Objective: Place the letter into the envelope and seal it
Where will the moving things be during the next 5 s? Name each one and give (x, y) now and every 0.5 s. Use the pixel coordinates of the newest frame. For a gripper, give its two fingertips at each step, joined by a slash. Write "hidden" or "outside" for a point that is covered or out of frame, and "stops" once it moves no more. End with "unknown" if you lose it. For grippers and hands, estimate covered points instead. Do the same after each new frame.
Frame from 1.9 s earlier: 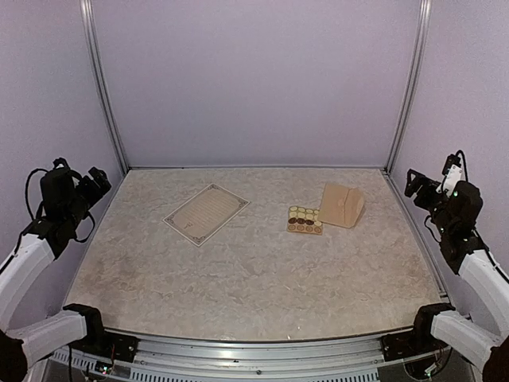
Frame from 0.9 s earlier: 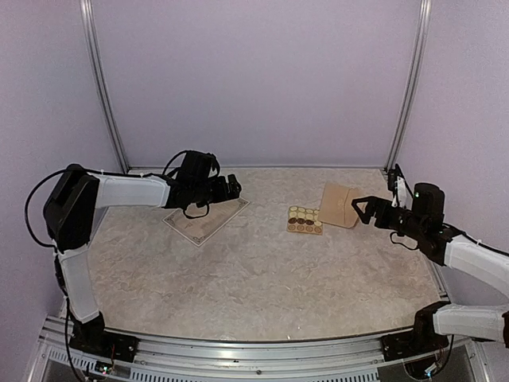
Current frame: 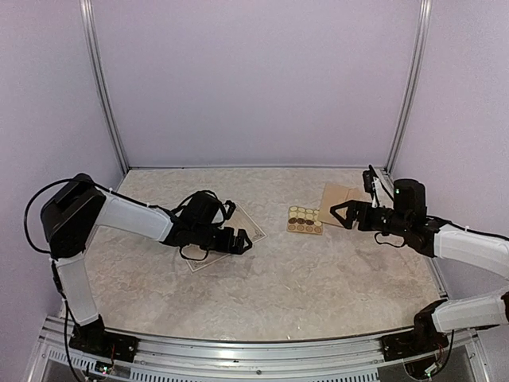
letter sheet with ornate border: (220, 236) (236, 281) (236, 282) (235, 280) (232, 279) (232, 277) (230, 266) (229, 222) (237, 208) (244, 216) (241, 232)
robot's left gripper: (226, 244)/(251, 246) (245, 282)/(270, 291) (217, 283)/(245, 283) (216, 286)/(243, 287) (216, 286)/(243, 286) (216, 286)/(243, 286) (192, 266)/(218, 263) (175, 240)/(192, 232) (192, 219)/(199, 215) (214, 214)/(214, 214) (215, 226)/(215, 227)
robot's right gripper: (331, 210)/(351, 211) (311, 237)/(329, 239) (283, 263)/(298, 264) (268, 268)/(283, 270) (252, 269)/(271, 273) (250, 274)/(261, 277) (256, 264)/(257, 264) (260, 225)/(260, 225) (275, 198)/(275, 197) (281, 199)/(281, 199) (301, 198)/(307, 195)

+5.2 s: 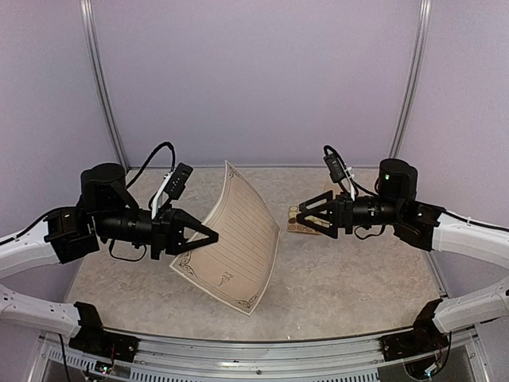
letter sheet with ornate border: (236, 241) (248, 259) (257, 263) (260, 232) (258, 218) (261, 215) (255, 212) (257, 213) (235, 228) (240, 217) (262, 208)
robot's left gripper: (217, 236)/(217, 237) (222, 255)/(222, 255) (227, 255)/(227, 255) (217, 241)/(217, 257) (207, 226)/(208, 229) (216, 222)/(216, 222) (219, 214)/(219, 214) (213, 220)/(213, 220) (207, 223)/(207, 224) (204, 211)/(204, 212) (210, 204)/(210, 204)
robot's right gripper: (298, 217)/(300, 207) (292, 225)/(287, 213) (295, 231)/(293, 230) (299, 212)/(299, 212) (303, 198)/(303, 198) (293, 208)/(295, 204) (276, 222)/(286, 205) (328, 165)/(348, 163) (319, 182)/(341, 182) (301, 209)/(315, 207) (303, 216)/(301, 209)

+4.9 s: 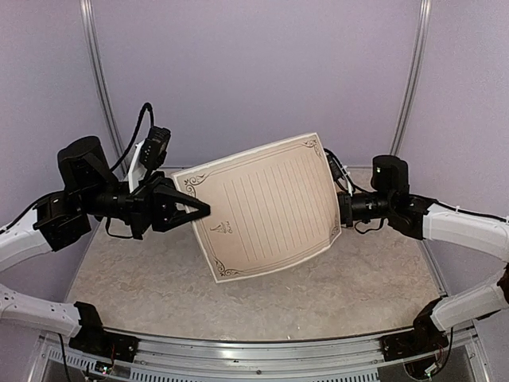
letter sheet with ornate border: (261, 208) (272, 208) (259, 214) (251, 224) (242, 243) (236, 248) (229, 250) (226, 250) (228, 243) (231, 238) (233, 236)
robot's left gripper: (209, 207)/(209, 208) (216, 202)/(216, 203) (215, 199)/(215, 199) (218, 201)/(218, 201) (221, 203)/(221, 203) (225, 207)/(225, 207) (229, 210)/(229, 210) (232, 211)/(232, 211) (228, 211)/(228, 211) (223, 215)/(223, 215) (220, 218)/(220, 218)
robot's right gripper: (301, 215)/(301, 210) (315, 216)/(301, 204) (314, 237)/(293, 219) (291, 248)/(271, 228) (260, 253)/(247, 231) (242, 253)/(236, 230) (236, 251)/(233, 227) (228, 255)/(227, 232) (226, 241)/(229, 228) (235, 229)/(236, 221) (241, 225)/(242, 219)

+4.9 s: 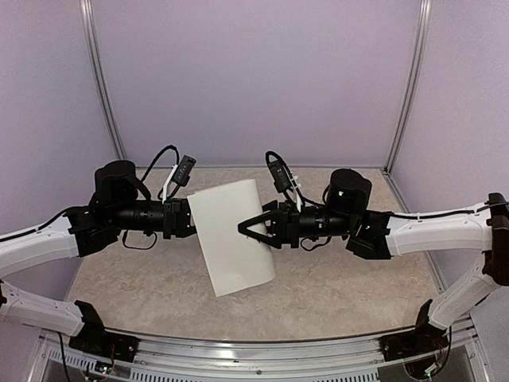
robot's left gripper: (221, 218)/(221, 219) (220, 219)/(220, 219) (220, 221)/(220, 221) (220, 221)/(220, 222) (220, 223)/(220, 223) (220, 223)/(220, 223) (221, 224)/(221, 224) (221, 224)/(221, 224) (212, 217)/(210, 223) (211, 212)/(208, 219) (216, 221)/(216, 221)

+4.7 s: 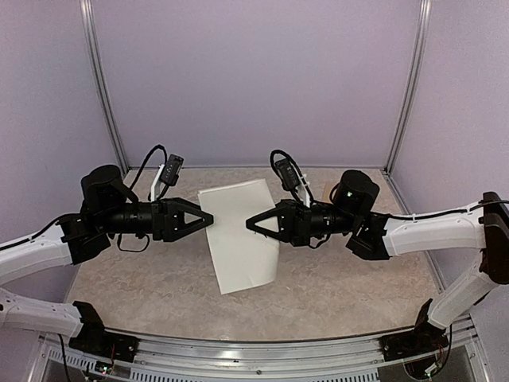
letter sheet with ornate border: (240, 236) (238, 229) (236, 223) (232, 220) (230, 223) (232, 235) (234, 243) (235, 246) (235, 247) (234, 241) (223, 199)
robot's left gripper: (213, 215)/(212, 219) (215, 219)/(215, 219) (210, 213)/(210, 213) (206, 210)/(206, 210) (203, 208)/(203, 208) (207, 226)/(207, 226) (208, 230)/(208, 231) (209, 234)/(209, 235) (211, 237)/(210, 237) (212, 234)/(211, 235) (195, 198)/(195, 198)
robot's right gripper: (248, 223)/(248, 223) (249, 225)/(247, 220) (253, 234)/(253, 234) (257, 242)/(257, 242) (262, 248)/(261, 246) (257, 221)/(257, 221) (257, 220)/(255, 217) (258, 211)/(257, 210) (260, 203)/(259, 202) (262, 200)/(259, 196) (268, 221)/(265, 217)

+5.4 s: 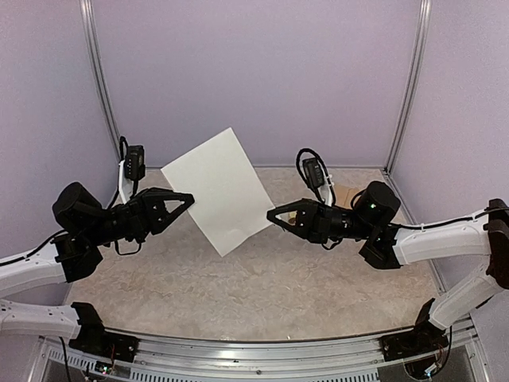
letter sheet with ornate border: (220, 192) (223, 225) (229, 283) (233, 299) (234, 287) (233, 265) (235, 257) (237, 249) (241, 251) (243, 256) (243, 259)
robot's left gripper: (192, 196)/(192, 197) (163, 161)/(172, 174) (219, 224)/(224, 247) (233, 267)/(233, 274) (232, 271)/(232, 271) (213, 236)/(213, 236) (214, 227)/(214, 229) (219, 239)/(219, 248) (222, 247)/(222, 254) (223, 255)/(224, 258) (224, 258)/(224, 258)
robot's right gripper: (268, 215)/(268, 215) (268, 222)/(268, 222) (274, 274)/(274, 274) (273, 281)/(273, 281) (274, 275)/(275, 266) (279, 245)/(284, 224) (263, 231)/(263, 230) (262, 230)/(262, 230) (266, 240)/(266, 240) (266, 244)/(266, 244) (267, 245)/(267, 245)

